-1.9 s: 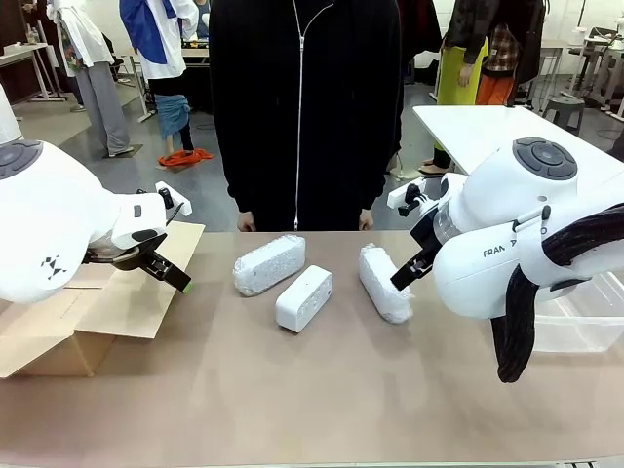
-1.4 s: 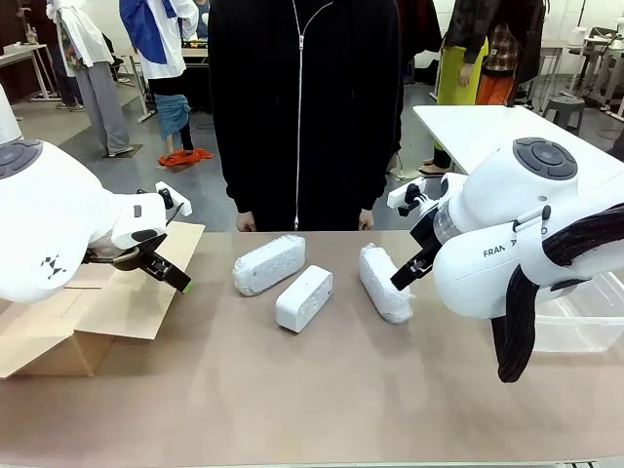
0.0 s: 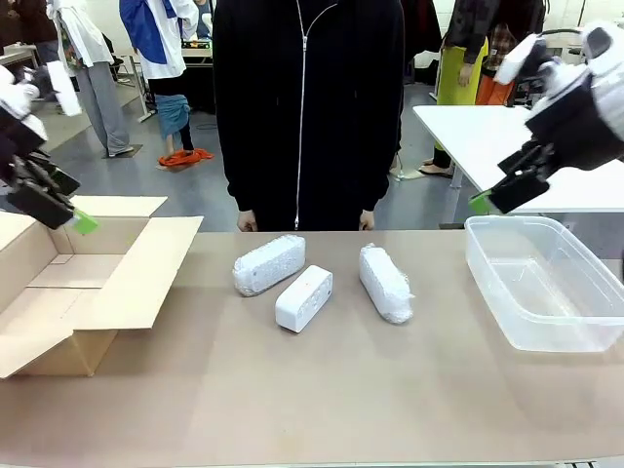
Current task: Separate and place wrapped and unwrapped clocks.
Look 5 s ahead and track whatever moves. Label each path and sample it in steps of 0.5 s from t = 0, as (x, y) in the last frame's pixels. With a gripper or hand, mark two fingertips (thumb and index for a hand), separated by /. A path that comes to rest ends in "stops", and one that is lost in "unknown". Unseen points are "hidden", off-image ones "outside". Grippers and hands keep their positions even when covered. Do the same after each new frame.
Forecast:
hand on the left: (255, 231)/(249, 233) (255, 231)/(248, 233) (254, 231)/(248, 233) (254, 231)/(248, 233) (255, 231)/(249, 233) (257, 228)/(250, 228) (279, 192)/(258, 212) (281, 179)/(263, 209) (281, 178)/(265, 209) stops
robot's left gripper: (90, 227)/(76, 191) (44, 215)/(42, 177) outside outside outside outside outside outside outside outside (24, 208)/(16, 184)
robot's right gripper: (505, 173)/(478, 207) (552, 163)/(536, 200) (604, 153)/(590, 187) (611, 158)/(599, 189) stops

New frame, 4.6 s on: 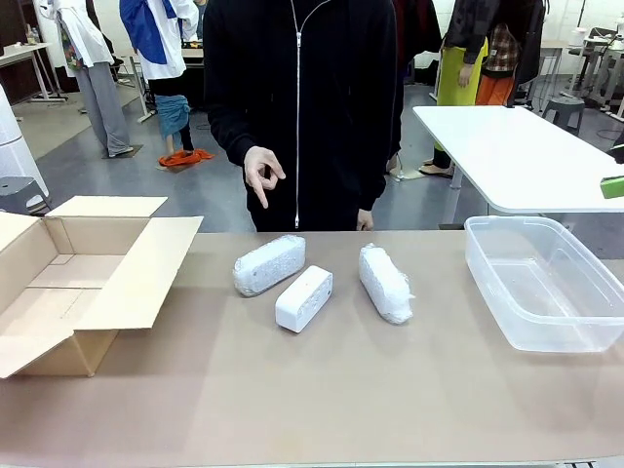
hand on the left: (284, 177)/(266, 207) (286, 177)/(269, 207) (289, 177)/(271, 207) (291, 177)/(274, 207) stops
robot's left gripper: outside (36, 208)/(27, 184) (69, 193)/(56, 166) (125, 184)/(114, 154) (168, 188)/(155, 161) (204, 214)/(189, 190) (234, 235)/(219, 213) (265, 263)/(253, 242) (266, 271)/(256, 249) (265, 268)/(255, 243) (269, 279)/(258, 254)

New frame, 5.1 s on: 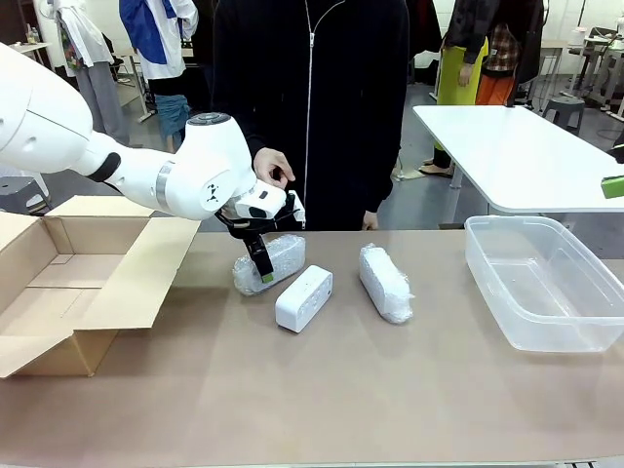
bubble-wrapped white clock: (269, 265) (270, 265) (273, 264) (279, 250) (269, 222) (259, 209) (255, 209) (255, 210) (255, 210) (248, 191) (163, 154)
hand on the left: (293, 179)/(278, 209) (292, 177)/(277, 206) (284, 167)/(272, 187) (255, 187)/(247, 195) (256, 216)/(249, 220) (256, 229)/(250, 231) stops
robot's left gripper: (269, 280)/(259, 256) (272, 279)/(266, 263) (271, 273)/(269, 268) (279, 264)/(273, 249) (269, 234)/(267, 226) (257, 221)/(255, 205) (253, 224)/(252, 207) (253, 225)/(252, 207) (253, 225)/(252, 207) (253, 214)/(249, 197) (177, 160)/(163, 143)

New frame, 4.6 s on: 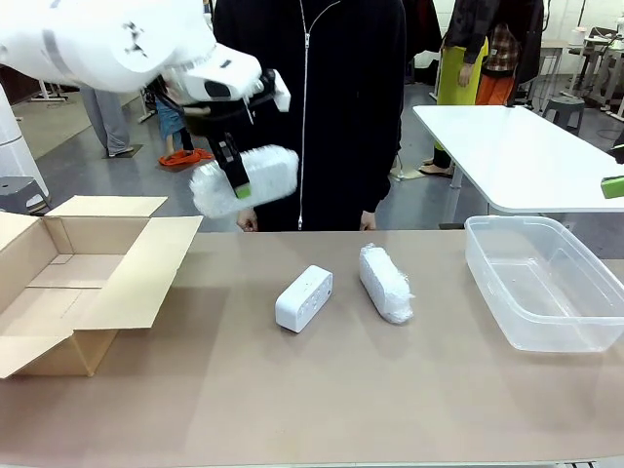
bubble-wrapped white clock: (245, 181) (142, 147) (59, 173) (58, 197) (58, 221) (58, 244) (62, 259) (67, 274) (68, 280) stops
robot's left gripper: (249, 201)/(242, 184) (151, 162)/(135, 144) (72, 187)/(50, 172) (56, 219)/(34, 209) (56, 238)/(34, 230) (74, 254)/(53, 245) (83, 265)/(63, 258) (87, 267)/(58, 257) (86, 260)/(51, 249) (72, 247)/(35, 235) (61, 239)/(20, 226)

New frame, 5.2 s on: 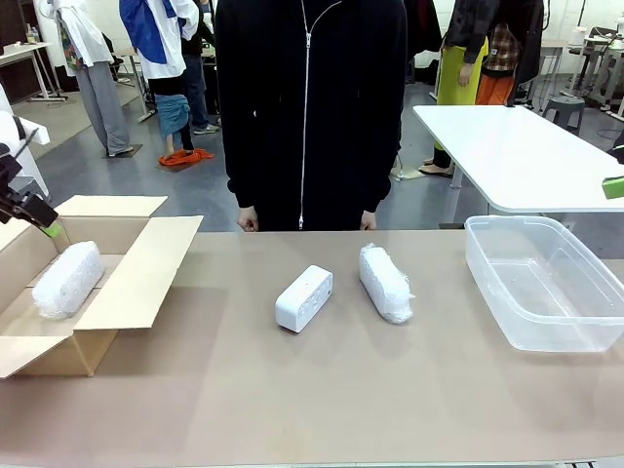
hand on the right: (362, 229)/(368, 231) (362, 229)/(368, 231) (363, 229)/(369, 231) (363, 229)/(369, 231) (363, 229)/(369, 231) (363, 229)/(369, 231) (364, 229)/(370, 231) (364, 229)/(370, 231) (364, 229)/(370, 231) (366, 225)/(371, 228) (367, 204)/(376, 210)
robot's left gripper: (55, 233)/(12, 220) (48, 216)/(3, 200) (49, 217)/(4, 201) (49, 217)/(4, 201) (49, 217)/(4, 201) (48, 216)/(7, 197) outside outside outside/(10, 158) outside/(1, 163) outside

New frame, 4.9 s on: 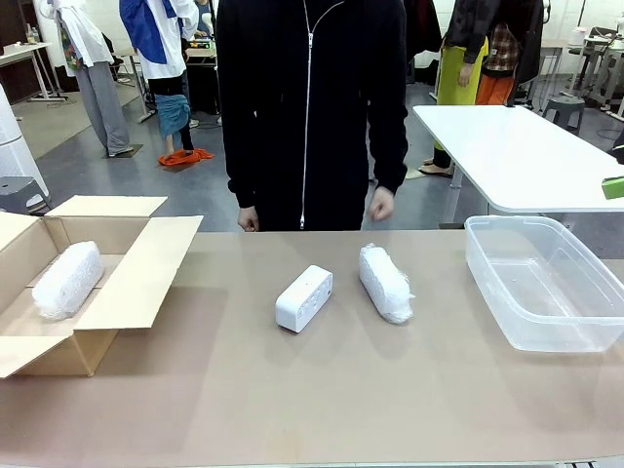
hand on the left: (257, 230)/(251, 231) (254, 230)/(248, 231) (242, 230)/(234, 230) (245, 230)/(238, 231) (251, 230)/(244, 232) (251, 230)/(245, 231) (253, 230)/(246, 231) (255, 229)/(248, 230) stops
hand on the right: (370, 215)/(375, 220) (359, 156)/(378, 168) (341, 168)/(375, 192) (341, 169)/(373, 194) (341, 169)/(372, 194) (342, 169)/(371, 196) (343, 170)/(371, 197) (343, 172)/(371, 198) (345, 174)/(374, 201) stops
robot's left gripper: outside outside outside outside outside outside/(4, 157) (39, 163)/(52, 135) (117, 158)/(116, 130) (187, 168)/(171, 145) (253, 194)/(226, 174) (317, 213)/(282, 199)

